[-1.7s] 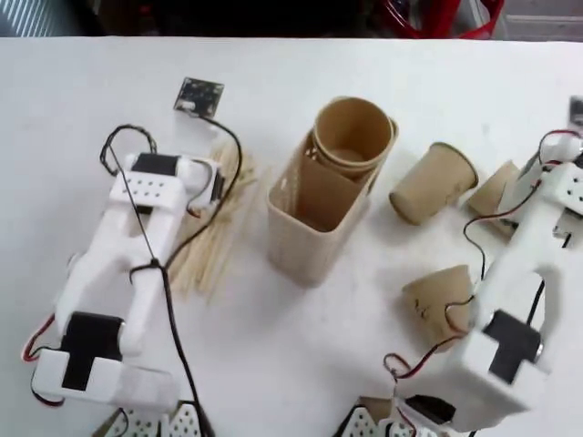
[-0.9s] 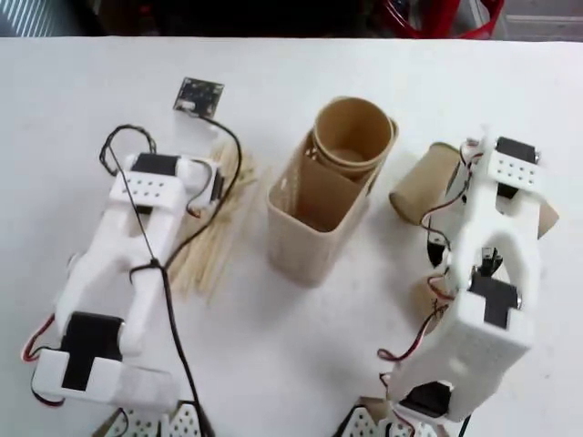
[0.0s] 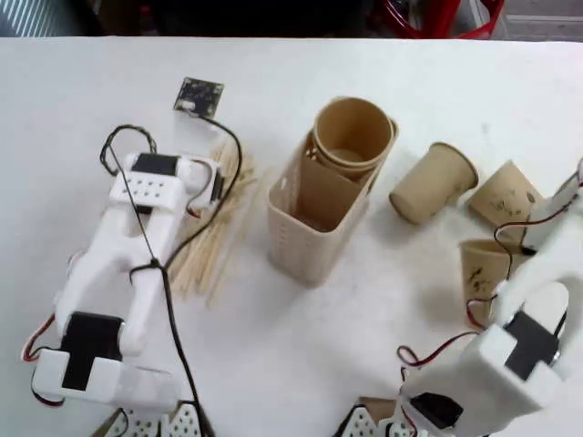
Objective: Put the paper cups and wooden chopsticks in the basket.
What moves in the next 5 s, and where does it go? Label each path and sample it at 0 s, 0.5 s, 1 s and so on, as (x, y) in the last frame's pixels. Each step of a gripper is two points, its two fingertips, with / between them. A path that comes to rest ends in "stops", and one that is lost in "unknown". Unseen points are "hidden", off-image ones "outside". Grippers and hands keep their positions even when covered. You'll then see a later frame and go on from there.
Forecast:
brown paper cup: (492, 280) (455, 132) (368, 95) (357, 106) (355, 127) (359, 137) stops
brown paper cup: (513, 202) (513, 202) (515, 202) (516, 202) (516, 202) (516, 202) (513, 202) (512, 202) (519, 206) (534, 222) (552, 247)
right gripper: (517, 252)/(527, 258) (482, 124)/(493, 128) (395, 93)/(406, 97) (380, 103)/(391, 107) (377, 131)/(390, 134) (382, 142)/(401, 146) (441, 158)/(465, 165) (487, 179)/(514, 188) (493, 191)/(523, 200) (507, 209)/(536, 220) (537, 232)/(562, 247)

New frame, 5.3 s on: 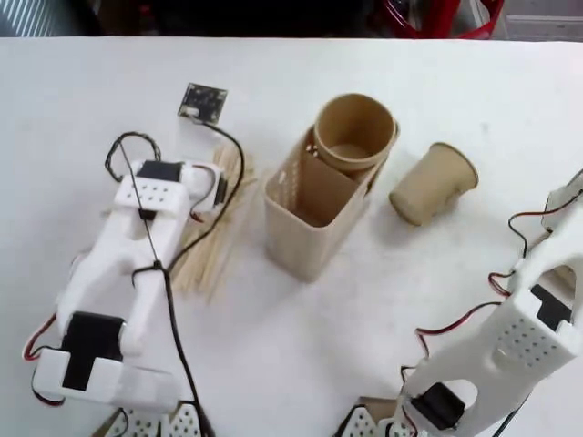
brown paper cup: (561, 258) (562, 259) (563, 265) (542, 235) (464, 139) (349, 81) (354, 114) (355, 130) stops
right gripper: (550, 239)/(574, 256) (552, 241)/(574, 257) (554, 249)/(570, 261) (544, 224)/(555, 232) (488, 131)/(499, 135) (377, 64)/(388, 65) (385, 105)/(401, 109) (417, 138)/(442, 143) (460, 168)/(486, 170) (453, 181)/(477, 173) (468, 197)/(486, 187)

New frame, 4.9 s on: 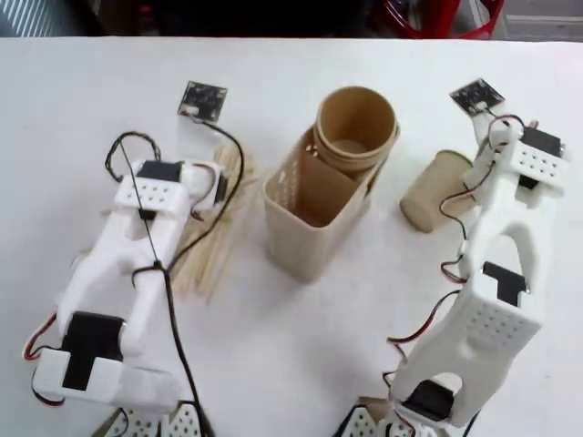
brown paper cup: (439, 191) (433, 189) (431, 188) (431, 188) (432, 188) (439, 190) (463, 195) (496, 208) (494, 224) stops
right gripper: (465, 193)/(484, 183) (479, 211)/(497, 204) (470, 205)/(490, 207) (413, 230)/(435, 230) (423, 232)/(445, 234) (436, 203)/(455, 206) (456, 219)/(474, 223) (494, 254)/(512, 259) (502, 290)/(521, 295) (506, 251)/(528, 259) (510, 223)/(529, 231)

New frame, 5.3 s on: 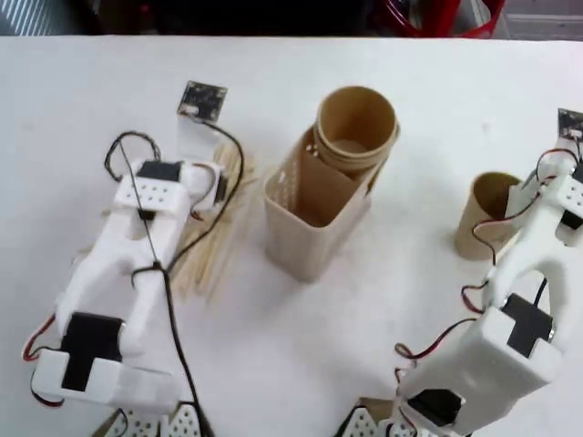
brown paper cup: (491, 215) (498, 113) (378, 87) (349, 111) (357, 122) (357, 127) stops
right gripper: (512, 217)/(523, 222) (517, 137)/(528, 143) (404, 108)/(415, 113) (380, 117)/(391, 121) (381, 133)/(392, 136) (377, 139)/(394, 143) (397, 153)/(421, 158) (409, 218)/(433, 220) (430, 286)/(447, 286) (445, 314)/(455, 315) (448, 315)/(457, 317)

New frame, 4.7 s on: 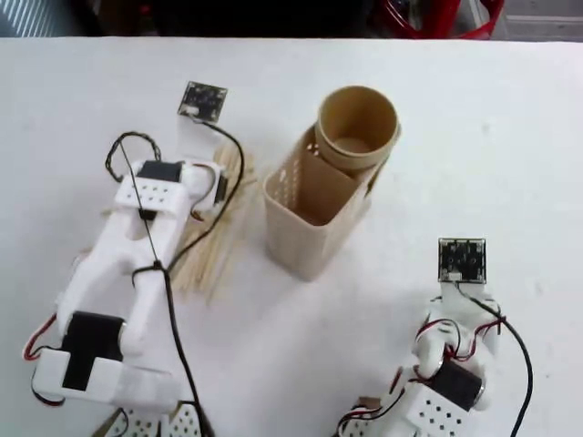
left gripper: (167, 218)/(196, 224) (167, 218)/(196, 224) (167, 218)/(196, 224) (167, 218)/(196, 224) (163, 185)/(186, 198) (173, 189)/(196, 210) (170, 193)/(187, 211) (170, 195)/(186, 213) (170, 196)/(185, 214) (170, 198)/(183, 215) (172, 199)/(181, 210)

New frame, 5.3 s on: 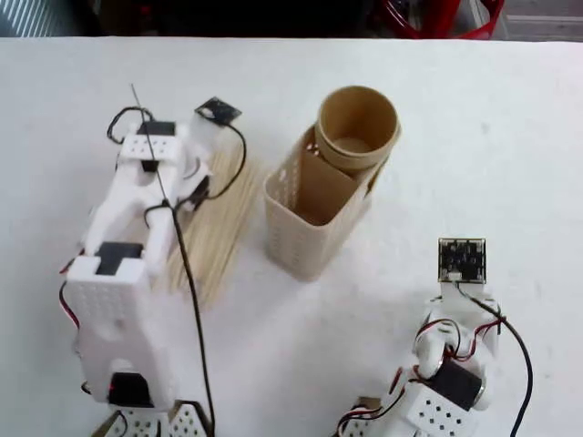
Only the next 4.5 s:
wooden chopstick: (169, 210) (160, 185) (260, 119) (365, 101) (354, 150) (346, 185) (343, 193) stops
left gripper: (174, 200)/(179, 207) (165, 170)/(170, 176) (263, 96)/(271, 103) (374, 63)/(385, 71) (386, 61)/(398, 63) (284, 81)/(299, 84) (122, 133)/(142, 146) (128, 166)/(148, 184) (134, 167)/(145, 177) (131, 147)/(137, 152)

